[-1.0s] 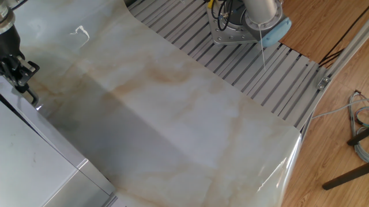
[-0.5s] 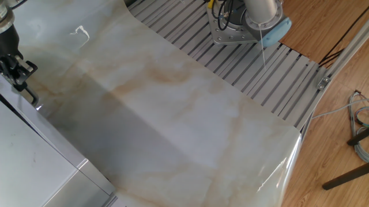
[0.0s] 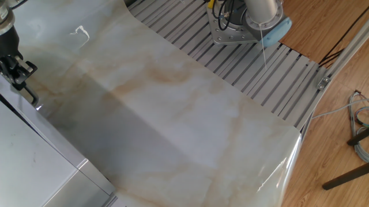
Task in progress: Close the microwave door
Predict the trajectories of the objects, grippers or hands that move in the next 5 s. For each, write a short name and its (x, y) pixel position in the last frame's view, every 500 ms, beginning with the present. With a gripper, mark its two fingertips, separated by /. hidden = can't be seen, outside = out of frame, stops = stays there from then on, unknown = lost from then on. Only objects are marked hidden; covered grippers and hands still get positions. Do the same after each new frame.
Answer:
gripper: (18, 87)/(18, 86) (17, 87)/(16, 87) (15, 89)/(14, 89) (14, 90)/(13, 90) (14, 91)/(13, 91) (13, 92)/(12, 92) (12, 94)/(12, 93) (11, 95)/(10, 95) stops

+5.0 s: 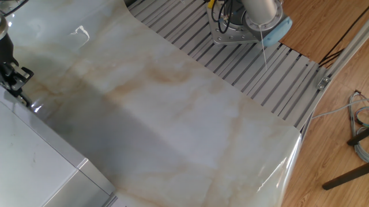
gripper: (11, 97)/(11, 96) (15, 93)/(14, 92) (18, 90)/(17, 90) (19, 88)/(19, 87) (25, 84)/(24, 84) (31, 79)/(30, 79) (39, 81)/(38, 80) (44, 81)/(44, 80) (58, 80)/(57, 79) (63, 80)/(63, 80) (69, 70)/(68, 70)

